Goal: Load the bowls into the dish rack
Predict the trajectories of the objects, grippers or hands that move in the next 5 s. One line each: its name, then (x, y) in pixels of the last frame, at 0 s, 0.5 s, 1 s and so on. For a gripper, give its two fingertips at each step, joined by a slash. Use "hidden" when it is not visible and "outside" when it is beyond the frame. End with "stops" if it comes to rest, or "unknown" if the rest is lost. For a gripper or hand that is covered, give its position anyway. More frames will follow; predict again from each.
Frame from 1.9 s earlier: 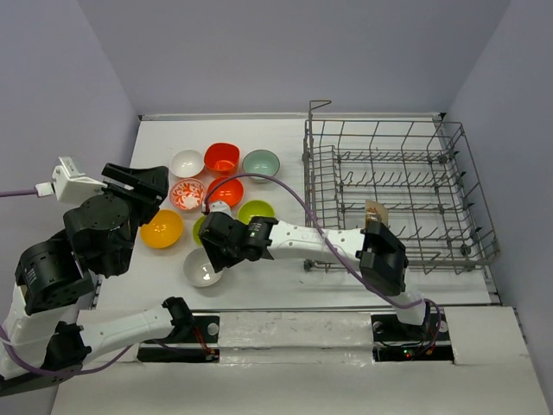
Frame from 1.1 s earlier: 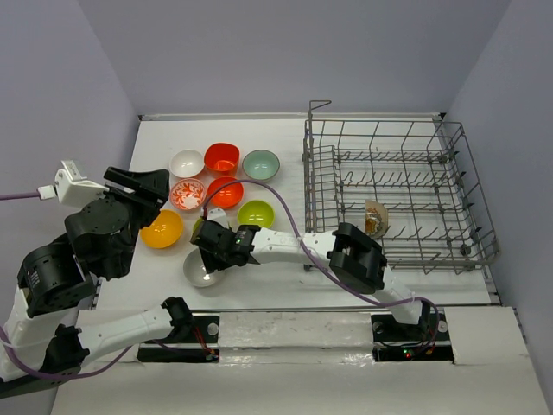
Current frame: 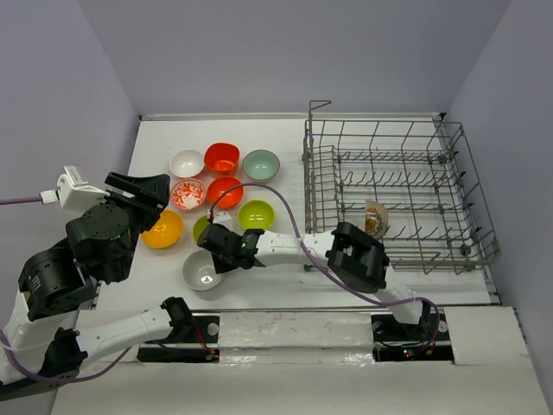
white and beige bowl: (202, 270) (276, 223) (350, 176) (394, 148) hidden (435, 184) (426, 192) (425, 199) (426, 203) (424, 204) (419, 206)
robot's left gripper: (156, 189)/(169, 174) (166, 182)/(180, 167) (216, 161)/(239, 148) (259, 161)/(284, 157) (279, 168)/(302, 166) (280, 178)/(302, 177) stops
robot's right gripper: (217, 266)/(220, 265) (243, 236)/(246, 235) (375, 173)/(379, 173) (432, 137)/(436, 138) (434, 151)/(437, 151) (447, 172)/(449, 171) (432, 182)/(435, 181) (433, 189)/(435, 188) (434, 194)/(436, 192) (432, 192)/(435, 191) (428, 192)/(430, 190)

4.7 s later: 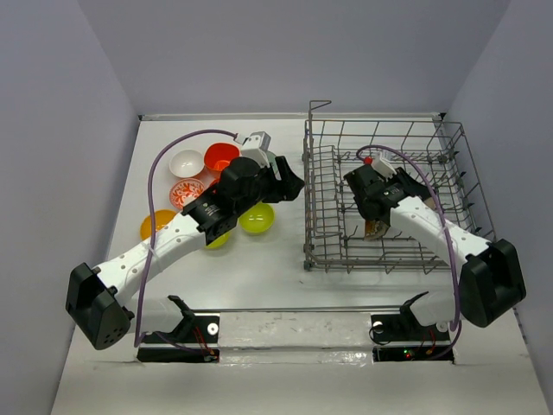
white and beige bowl: (423, 204) (417, 207) (411, 210) (406, 212) (406, 212) (403, 213) (396, 215) stops
robot's right gripper: (431, 192)/(433, 190) (424, 192)/(426, 190) (420, 192)/(422, 190) (413, 194)/(414, 192) (413, 194)/(415, 193) (406, 197)/(410, 193) (400, 201)/(407, 195) (398, 202)/(405, 196) (395, 203)/(405, 195) stops

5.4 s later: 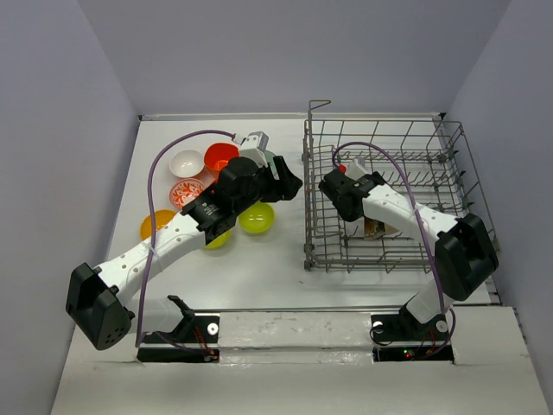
white and beige bowl: (393, 218) (393, 217) (394, 217) (404, 213) (414, 208) (422, 205) (423, 210) (417, 213) (416, 214) (408, 217) (404, 220)
robot's right gripper: (394, 205)/(403, 198) (408, 200)/(410, 198) (409, 199)/(411, 197) (412, 197)/(414, 195) (418, 195)/(420, 194) (429, 194)/(431, 192) (433, 200)/(435, 198) (424, 200)/(426, 198) (423, 200)/(425, 198) (421, 201)/(424, 199) (409, 209)/(416, 204)

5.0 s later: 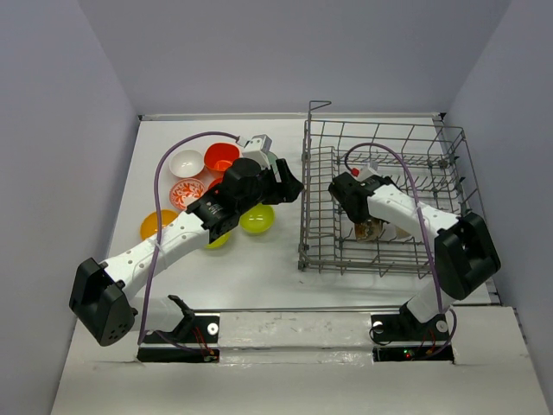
robot's left gripper: (281, 186)/(302, 185) (281, 186)/(302, 185) (281, 185)/(302, 185) (281, 185)/(302, 185) (280, 186)/(301, 185) (251, 187)/(274, 183) (215, 206)/(237, 194) (201, 217)/(221, 201) (190, 223)/(209, 205) (186, 222)/(205, 204) (178, 231)/(196, 212)
robot's right gripper: (409, 209)/(416, 204) (400, 216)/(414, 207) (397, 215)/(414, 206) (394, 212)/(413, 203) (385, 198)/(406, 192) (367, 190)/(392, 190) (351, 208)/(373, 208) (342, 211)/(363, 211) (341, 210)/(362, 209) (343, 210)/(365, 209) (347, 214)/(369, 213)

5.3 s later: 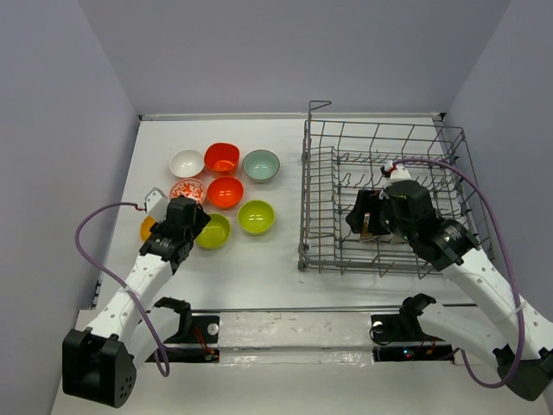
lime green bowl: (212, 231) (212, 231) (212, 231) (212, 212) (236, 188) (278, 173) (307, 177) (322, 179) (337, 183) (343, 184) (351, 183)
robot's left gripper: (183, 233)/(200, 215) (189, 238)/(204, 223) (196, 244)/(207, 234) (203, 240)/(203, 240) (206, 177)/(206, 177) (264, 178)/(264, 178) (286, 180)/(286, 180) (301, 179)/(302, 179) (317, 184)/(317, 184) (323, 185)/(323, 185) (324, 184)/(329, 184)
robot's right gripper: (347, 217)/(369, 216) (348, 217)/(370, 215) (348, 216)/(370, 215) (349, 218)/(371, 217) (346, 190)/(369, 189) (344, 171)/(366, 170) (347, 173)/(370, 172) (347, 175)/(370, 174) (349, 179)/(368, 178) (354, 179)/(366, 178) (363, 180)/(363, 180)

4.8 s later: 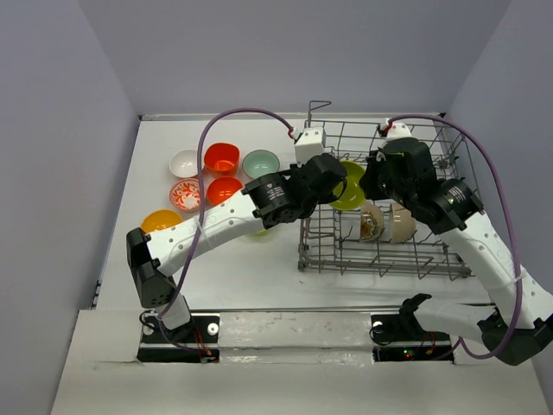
white and beige bowl: (402, 223) (402, 223) (402, 223) (402, 223) (402, 223) (396, 228) (393, 229) (393, 227) (393, 225) (388, 224) (387, 224)
lime green bowl: (347, 185) (359, 179) hidden hidden (441, 205) (441, 202) (442, 204) (444, 209) (446, 215) (443, 216) (437, 214)
grey wire dish rack: (390, 199) (390, 199) (390, 199) (390, 199) (390, 199) (386, 201) (384, 200) (385, 198) (386, 197) (380, 196) (378, 196)
brown floral patterned bowl: (371, 222) (371, 222) (371, 222) (371, 222) (371, 222) (364, 223) (361, 223) (361, 220) (362, 218) (357, 219) (356, 219)
robot's left gripper: (325, 185)/(325, 185) (320, 173)/(349, 172) (278, 170)/(306, 168) (281, 186)/(305, 185) (294, 186)/(317, 187) (312, 184)/(313, 184) (299, 182)/(299, 182) (306, 173)/(306, 173) (307, 169)/(307, 169) (298, 174)/(298, 174) (292, 172)/(300, 169)
robot's right gripper: (361, 180)/(361, 180) (380, 175)/(380, 175) (435, 182)/(435, 182) (455, 196)/(455, 196) (452, 202)/(452, 202) (452, 195)/(452, 195) (453, 196)/(453, 196) (457, 206)/(457, 206) (456, 209)/(456, 209) (453, 207)/(453, 207) (446, 203)/(446, 203)

